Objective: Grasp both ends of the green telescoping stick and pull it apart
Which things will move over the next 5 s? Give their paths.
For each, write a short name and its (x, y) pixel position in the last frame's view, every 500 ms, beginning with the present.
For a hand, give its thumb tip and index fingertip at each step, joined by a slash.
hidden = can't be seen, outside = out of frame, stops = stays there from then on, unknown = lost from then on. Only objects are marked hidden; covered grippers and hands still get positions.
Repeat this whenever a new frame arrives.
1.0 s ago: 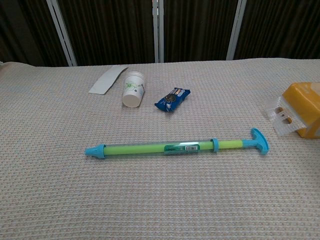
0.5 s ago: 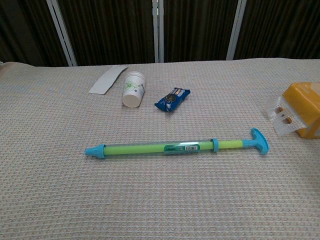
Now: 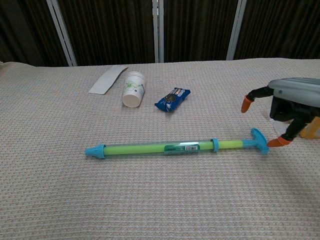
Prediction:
green telescoping stick: (177, 148) (177, 148) (176, 149) (176, 149) (178, 151) (180, 152) (182, 150) (184, 149) (185, 149) (185, 147) (181, 139)
left robot hand: outside outside outside outside outside (47, 149)/(66, 110) (104, 164)/(120, 132) (122, 171)/(133, 144) (128, 172)/(135, 151) (127, 165)/(130, 148) (112, 157)/(113, 143)
right robot hand: (268, 145)/(243, 112) (235, 145)/(227, 131) (235, 147)/(228, 136) (238, 145)/(233, 137) (241, 148)/(237, 141) (244, 150)/(240, 143) (245, 147)/(242, 140) (247, 145)/(243, 139) (248, 144)/(245, 137) (250, 140)/(247, 133) (254, 132)/(252, 126)

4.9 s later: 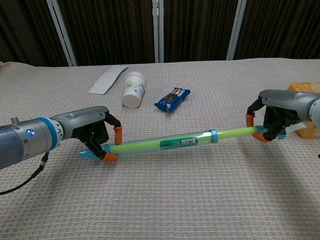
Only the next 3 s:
green telescoping stick: (182, 140) (178, 131) (174, 122) (172, 115) (171, 111) (169, 121) (164, 133)
left robot hand: (117, 158)/(118, 144) (94, 151)/(95, 138) (71, 146)/(73, 133) (52, 142)/(54, 130) (45, 140)/(47, 128) (42, 137)/(52, 119) (32, 122)/(48, 86)
right robot hand: (253, 134)/(250, 127) (262, 125)/(258, 119) (273, 113)/(270, 106) (283, 103)/(280, 96) (288, 97)/(286, 90) (290, 103)/(281, 80) (296, 111)/(280, 67)

